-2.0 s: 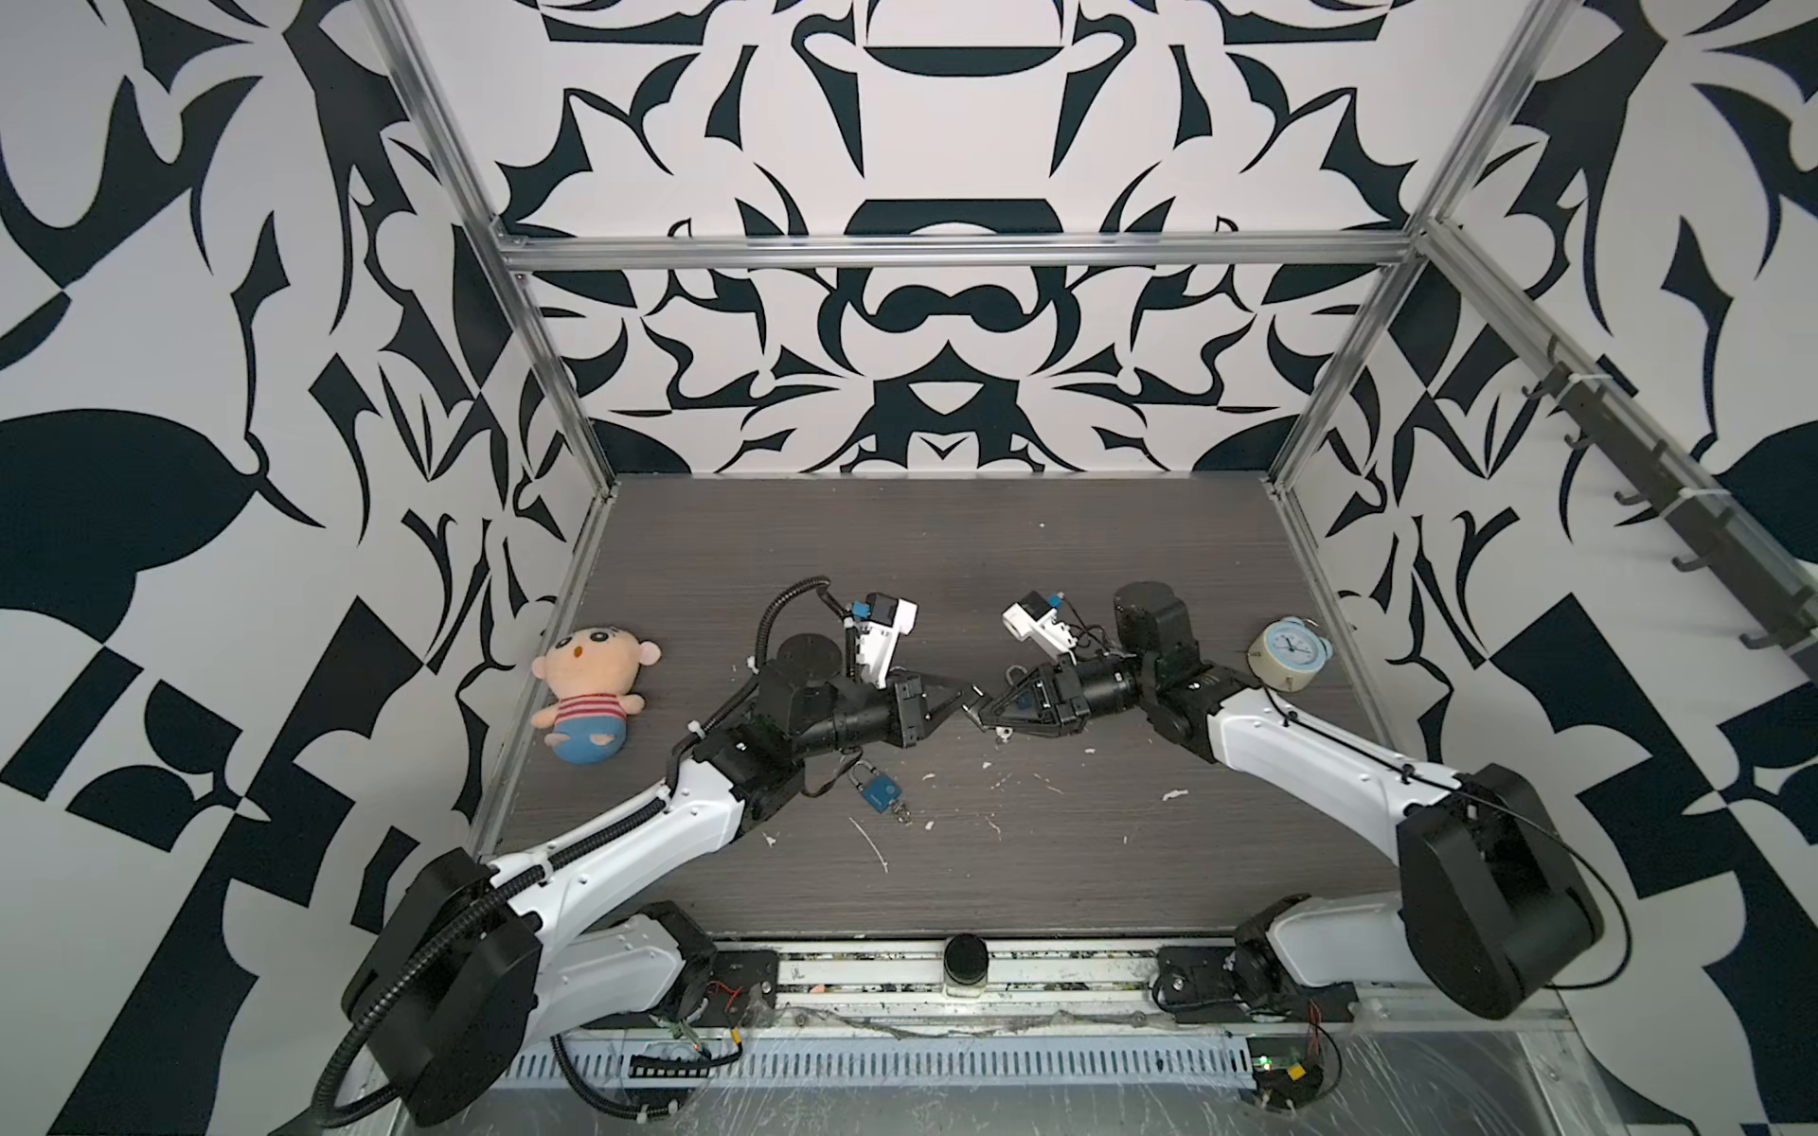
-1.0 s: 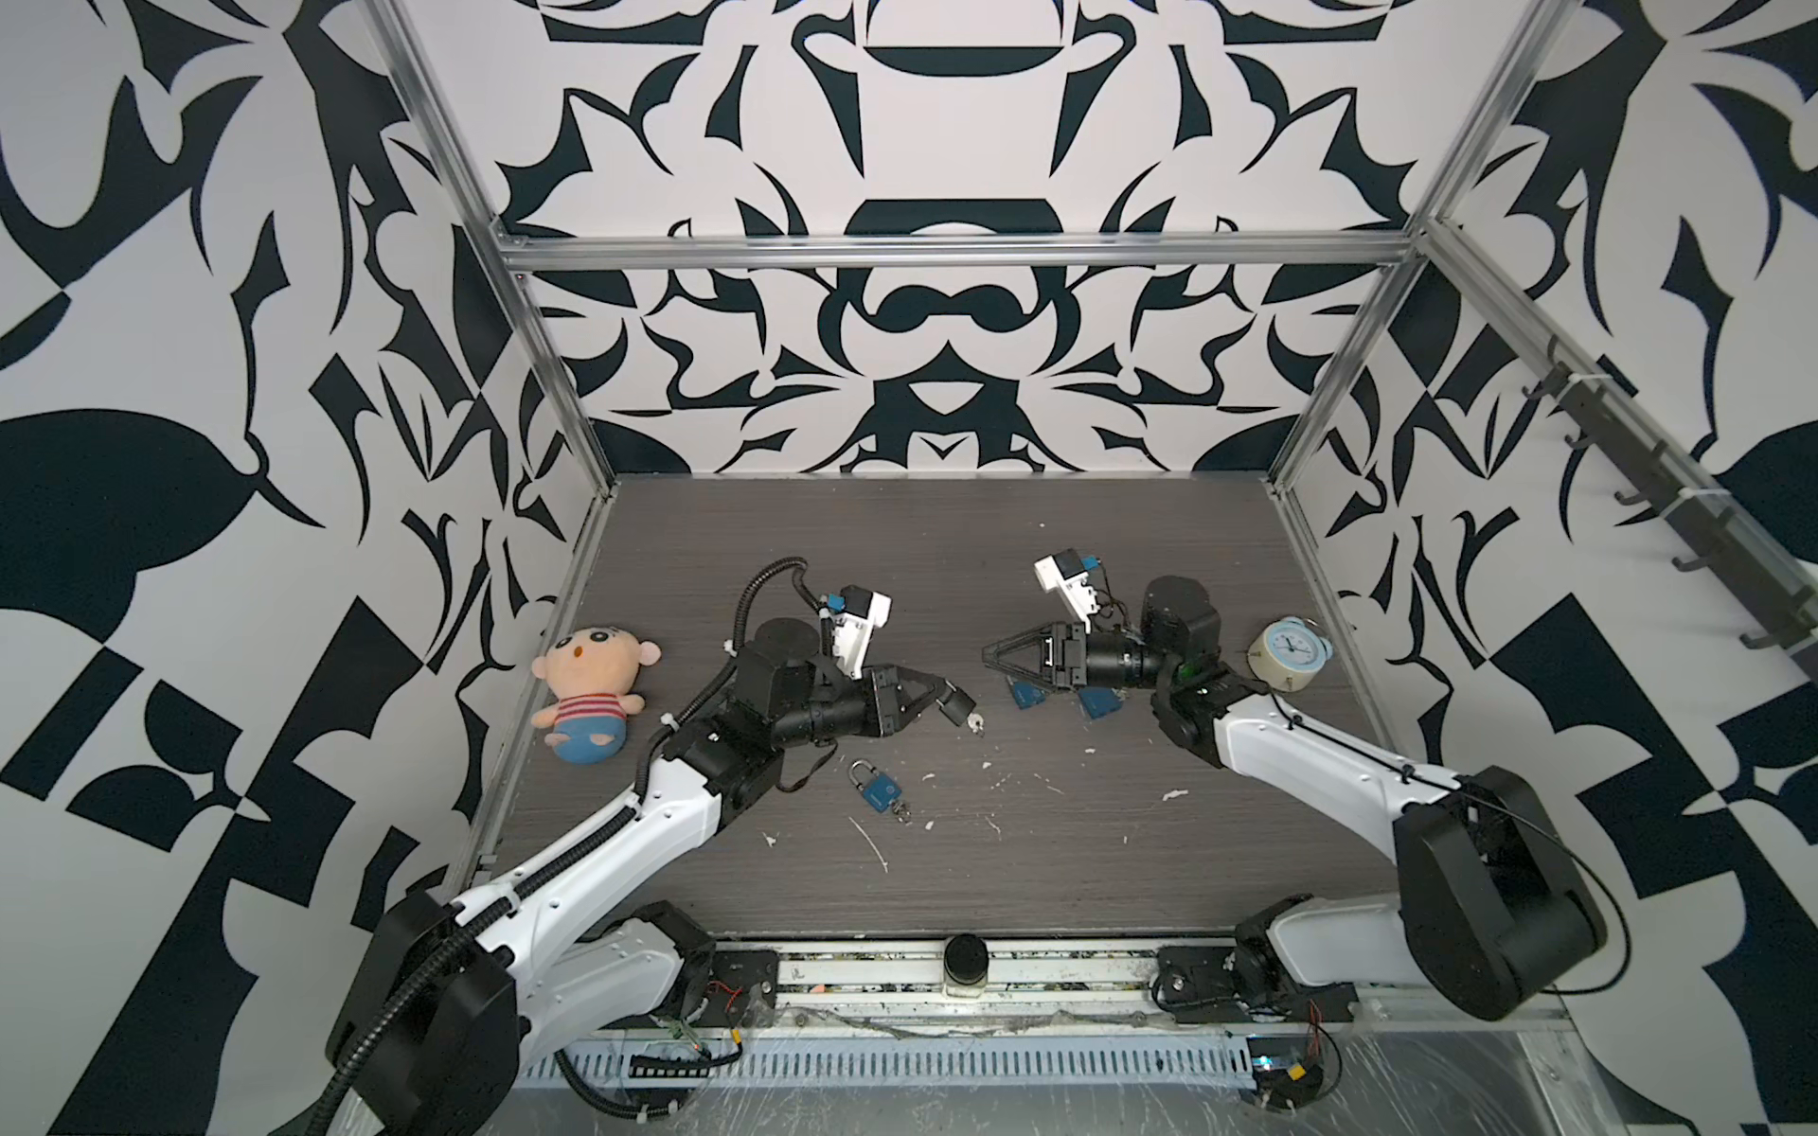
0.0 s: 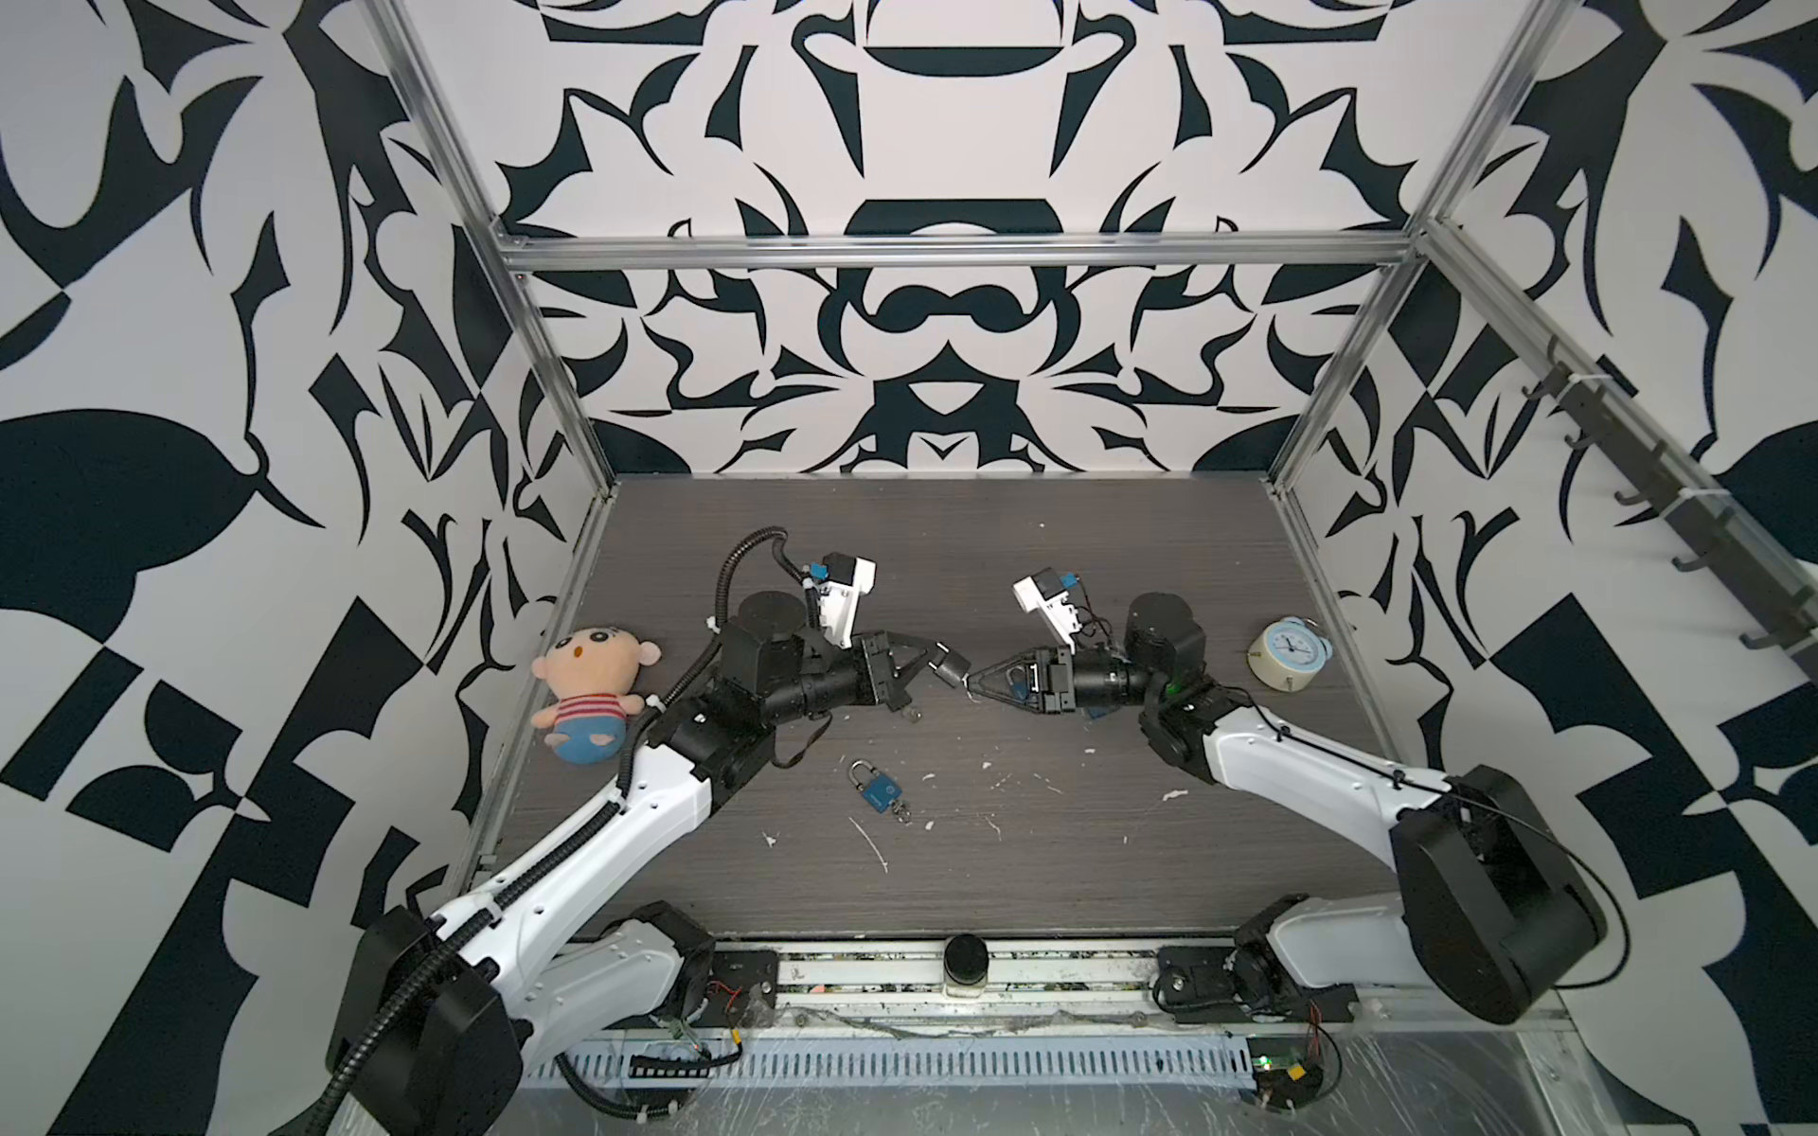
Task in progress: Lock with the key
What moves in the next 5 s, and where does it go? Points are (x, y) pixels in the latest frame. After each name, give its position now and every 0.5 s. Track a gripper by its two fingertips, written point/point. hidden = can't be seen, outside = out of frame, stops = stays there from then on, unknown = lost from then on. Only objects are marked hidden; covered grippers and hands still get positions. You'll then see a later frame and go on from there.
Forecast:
small silver key: (966, 679) (964, 671) (1006, 644) (1052, 623) (1053, 632) (1054, 636) (1051, 636) (1044, 635) (1034, 632) (1018, 628) (1003, 625)
robot's left gripper: (934, 647)/(935, 647) (894, 618)/(896, 618) (911, 625)/(912, 625) (957, 621)/(959, 620) (970, 626)/(972, 625) (972, 640)/(974, 639) (968, 637)/(970, 636) (950, 632)/(965, 625) (922, 601)/(939, 594) (896, 599)/(914, 594) (863, 640)/(883, 637)
robot's right gripper: (969, 683)/(969, 683) (968, 681)/(968, 681) (1007, 656)/(1007, 656) (1058, 629)/(1059, 630) (1057, 635)/(1058, 635) (1055, 640)/(1055, 640) (1053, 640)/(1054, 640) (1048, 641)/(1049, 642) (1029, 638)/(1030, 639) (1014, 639)/(1015, 640) (1001, 628)/(1002, 628)

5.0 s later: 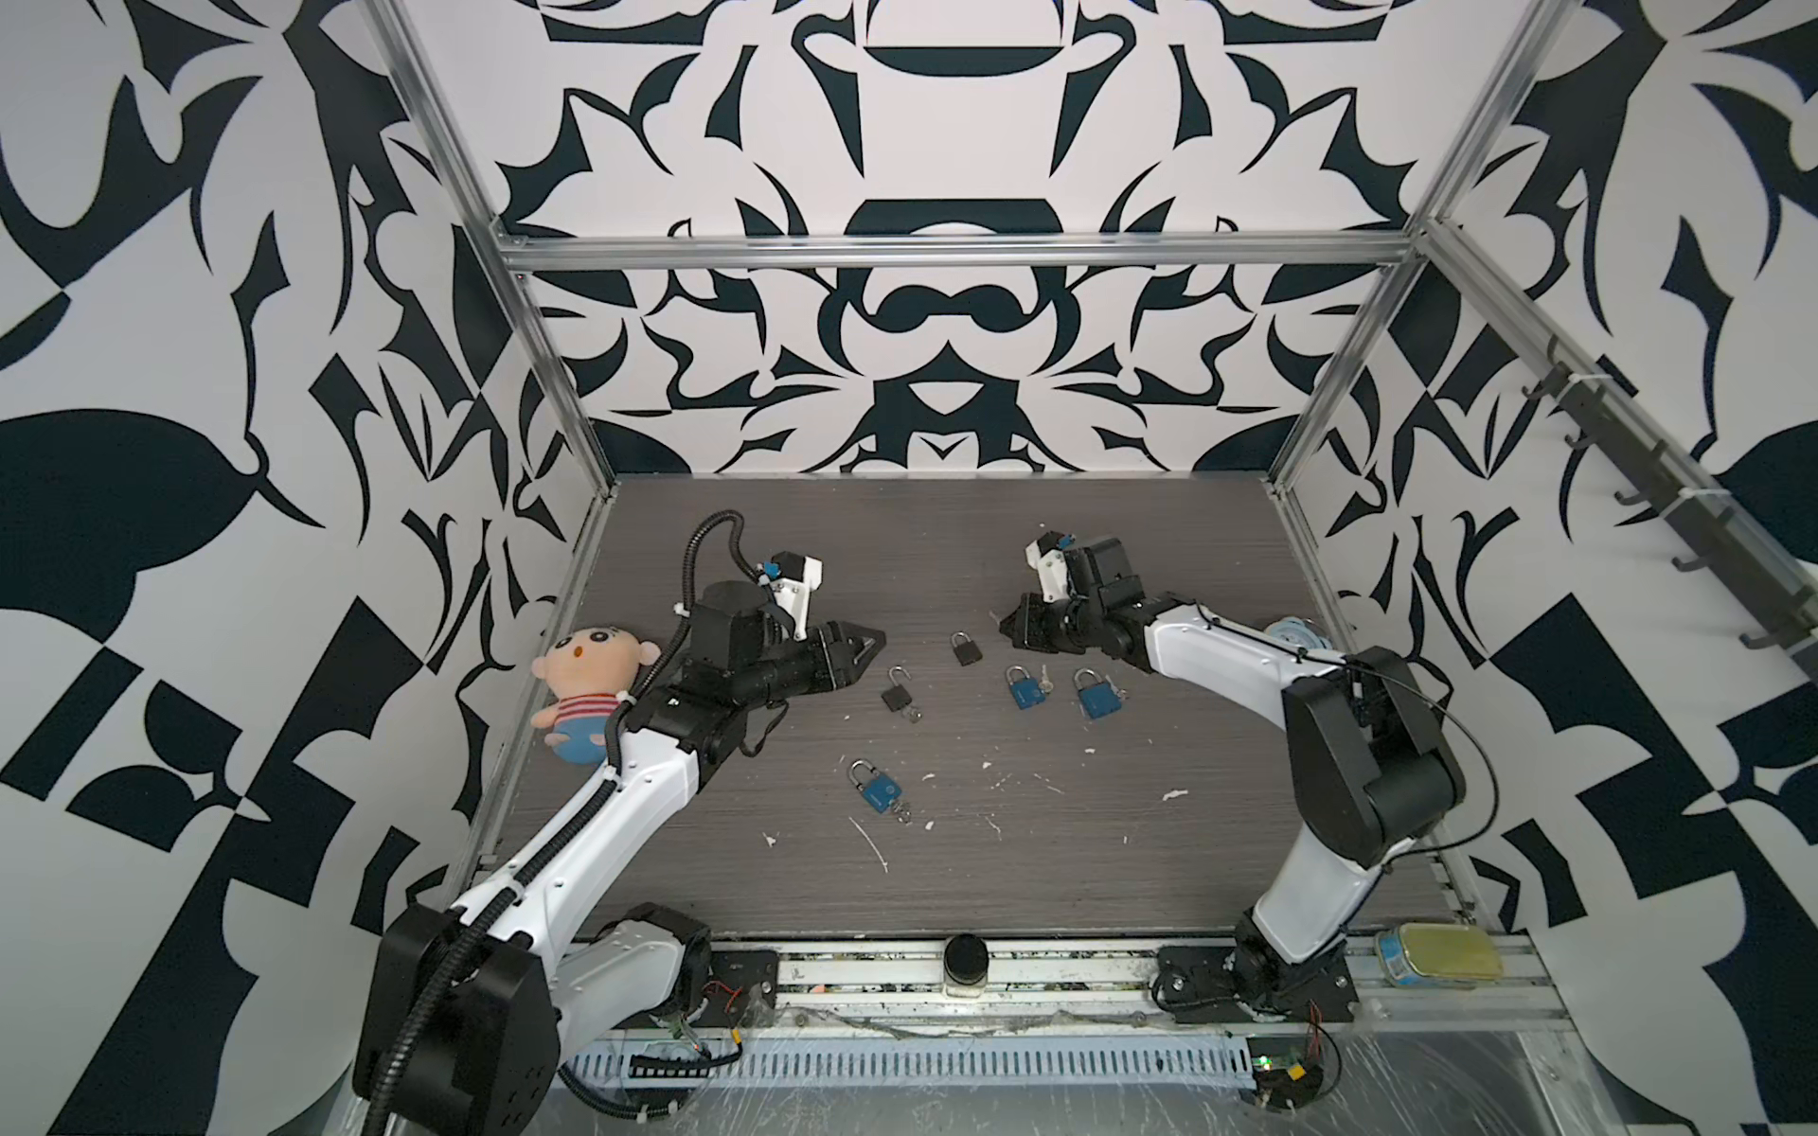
robot's left gripper: (863, 640)/(883, 637) (855, 645)/(878, 641) (856, 647)/(878, 643) (856, 647)/(878, 643) (855, 646)/(877, 642) (828, 656)/(853, 651) (796, 697)/(834, 684) (795, 705)/(835, 691) stops
robot's right gripper: (1001, 628)/(1002, 628) (985, 643)/(987, 643) (983, 641)/(986, 642) (980, 641)/(987, 642) (975, 624)/(984, 626) (960, 666)/(970, 664) (940, 707)/(970, 691) (888, 708)/(917, 688) stops

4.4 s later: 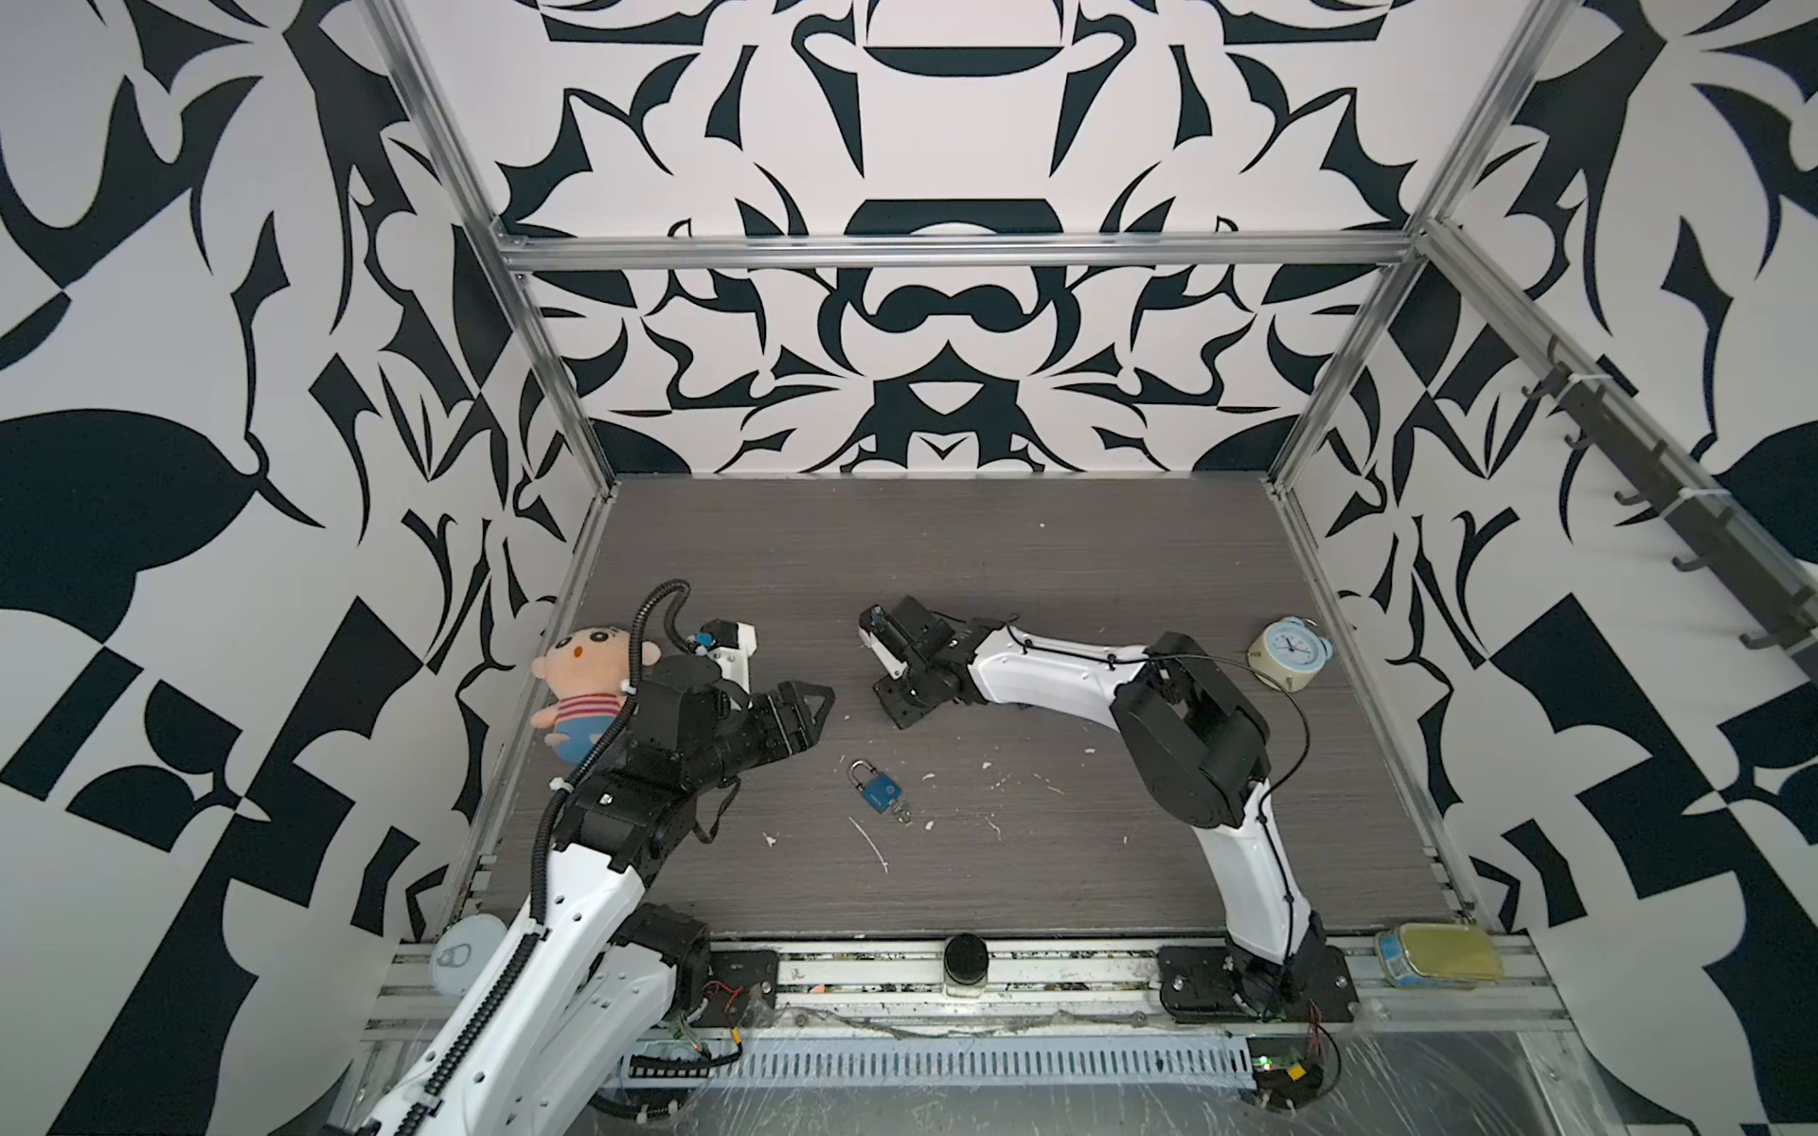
black padlock: (898, 696) (910, 689) (922, 683) (935, 676) (953, 690) (946, 699) (946, 698) stops
robot's left gripper: (791, 707)/(831, 694) (787, 710)/(828, 697) (791, 689)/(833, 678) (808, 668)/(835, 657) (871, 665)/(888, 658) (912, 672)/(928, 666) (925, 674)/(938, 670) (944, 673)/(954, 670) stops
robot's right gripper: (884, 707)/(910, 689) (890, 703)/(906, 691) (903, 691)/(921, 679) (928, 690)/(946, 677) (948, 710)/(966, 697) (941, 721)/(958, 706) (940, 720)/(957, 705) (937, 716)/(954, 701) (936, 715)/(954, 700) (937, 715)/(954, 700) (916, 714)/(949, 688)

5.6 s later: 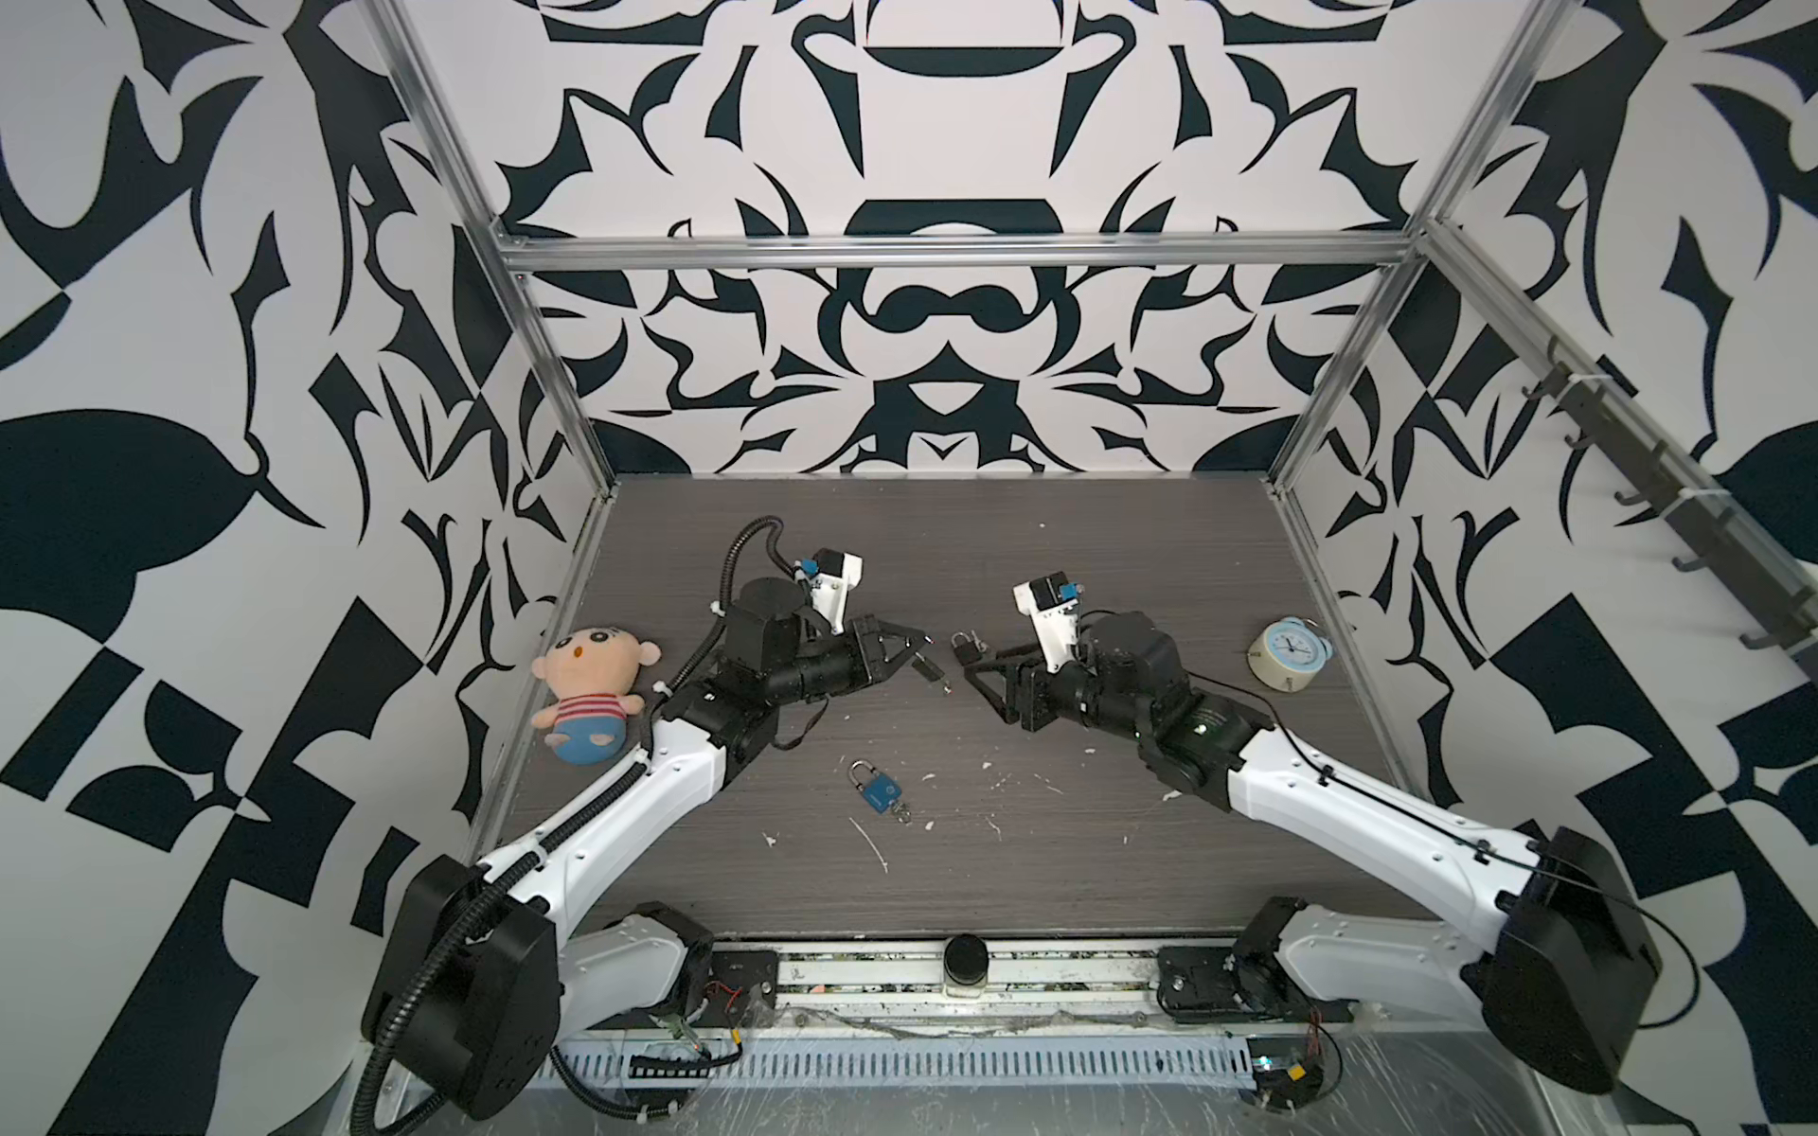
small silver key: (946, 687) (948, 687) hidden hidden hidden hidden (957, 736) (959, 730) (961, 724) stops
robot's left gripper: (923, 638)/(924, 638) (922, 636)/(923, 636) (927, 638)/(928, 638) (930, 635)/(931, 634) (925, 636)/(928, 634) (881, 618)/(905, 619) (920, 652)/(935, 658) (916, 664)/(929, 670) stops
robot's right gripper: (967, 670)/(997, 656) (954, 680)/(975, 666) (936, 678)/(953, 662) (927, 674)/(934, 667) (925, 677)/(929, 672) (926, 704)/(929, 701) (926, 722)/(927, 720) (932, 702)/(933, 701) stops

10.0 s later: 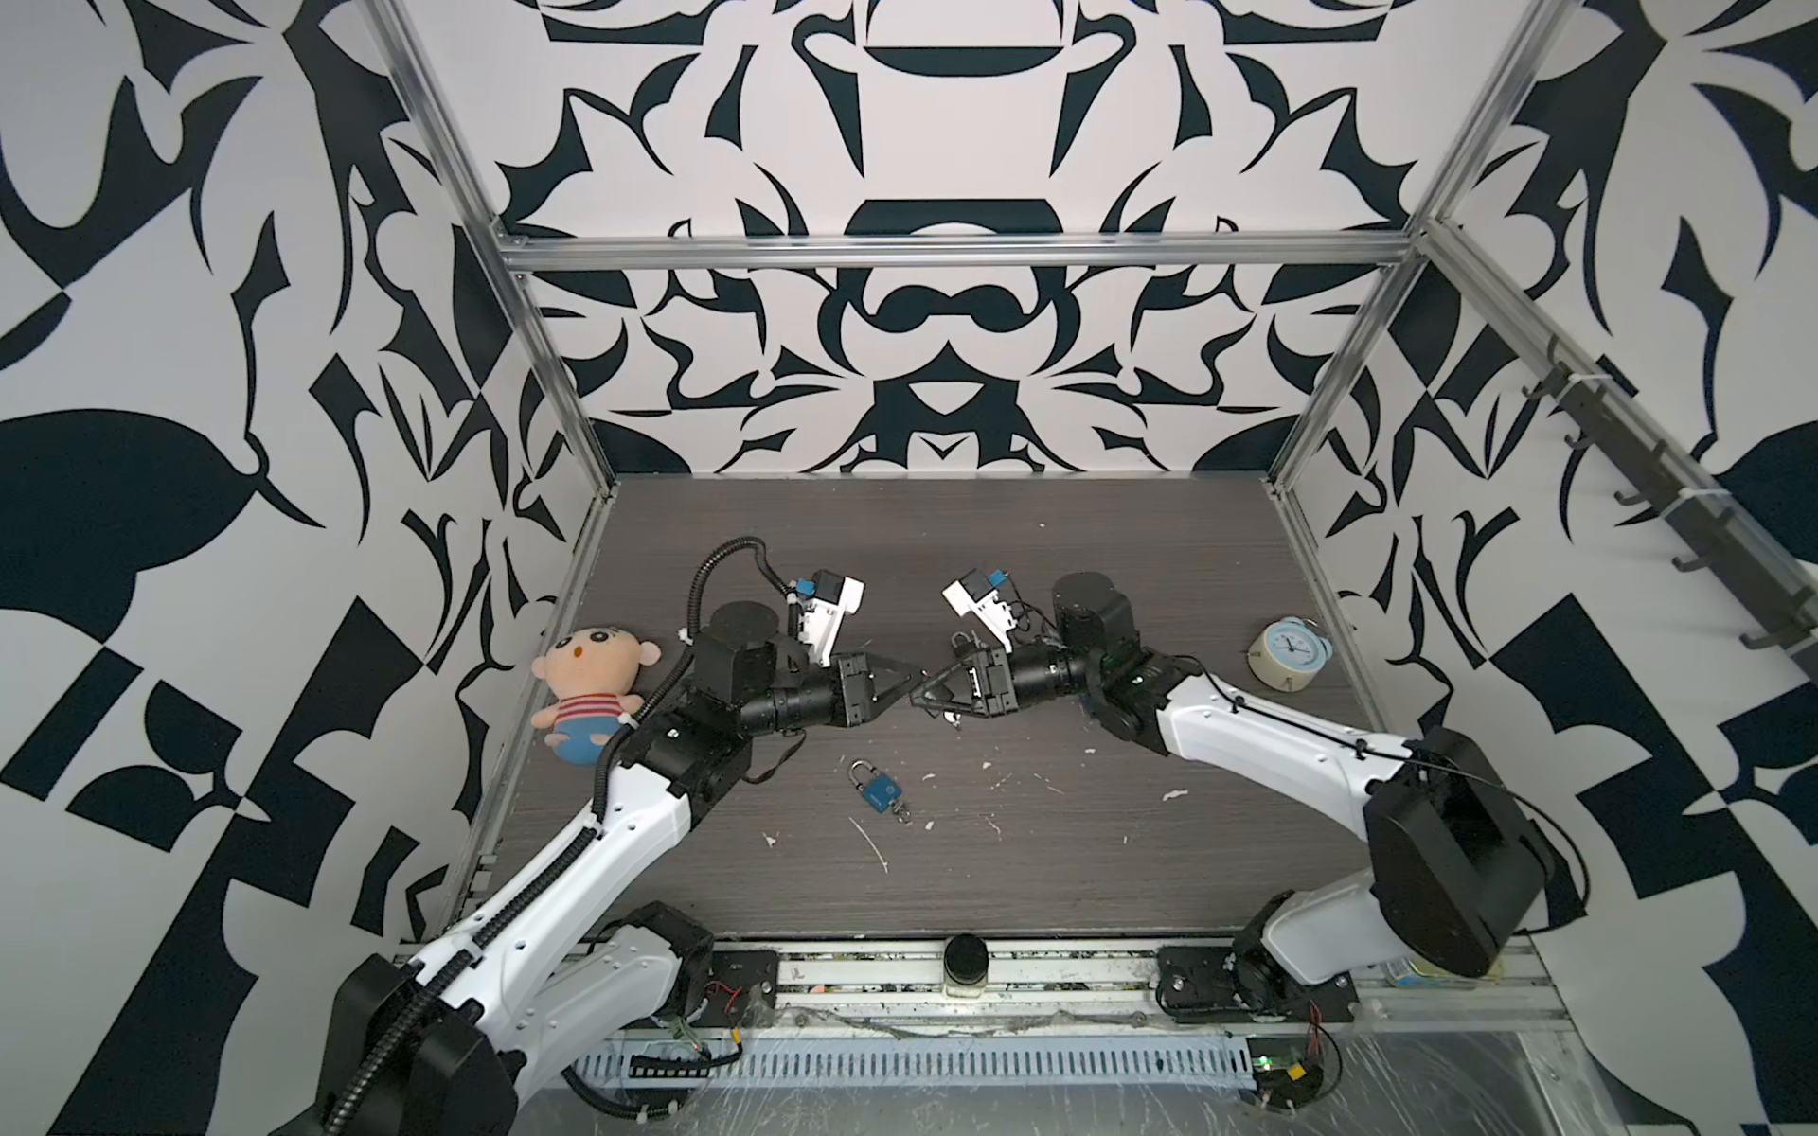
black padlock: (932, 687) (920, 683) (909, 679) (906, 674) (893, 662) (873, 645) (923, 680) (1008, 728) (1070, 758) (1082, 773) (1082, 775)
small silver key: (952, 719) (940, 709) (929, 699) (925, 694) (922, 686) (930, 672) (1013, 667) (1097, 685) (1127, 701) stops
robot's left gripper: (920, 675)/(922, 675) (895, 662)/(897, 661) (894, 659)/(896, 659) (890, 653)/(892, 652) (882, 647)/(884, 646) (854, 627)/(855, 626) (901, 670)/(902, 669) (1021, 711)/(1022, 711) (1079, 740)/(1081, 740) (1084, 757)/(1087, 757) (1074, 758)/(1089, 755)
robot's right gripper: (913, 696)/(917, 695) (933, 679)/(936, 680) (925, 686)/(928, 688) (923, 691)/(924, 691) (922, 687)/(923, 687) (933, 682)/(934, 682) (1023, 660)/(1024, 660) (1117, 696)/(1118, 697) (1139, 708)/(1139, 709) stops

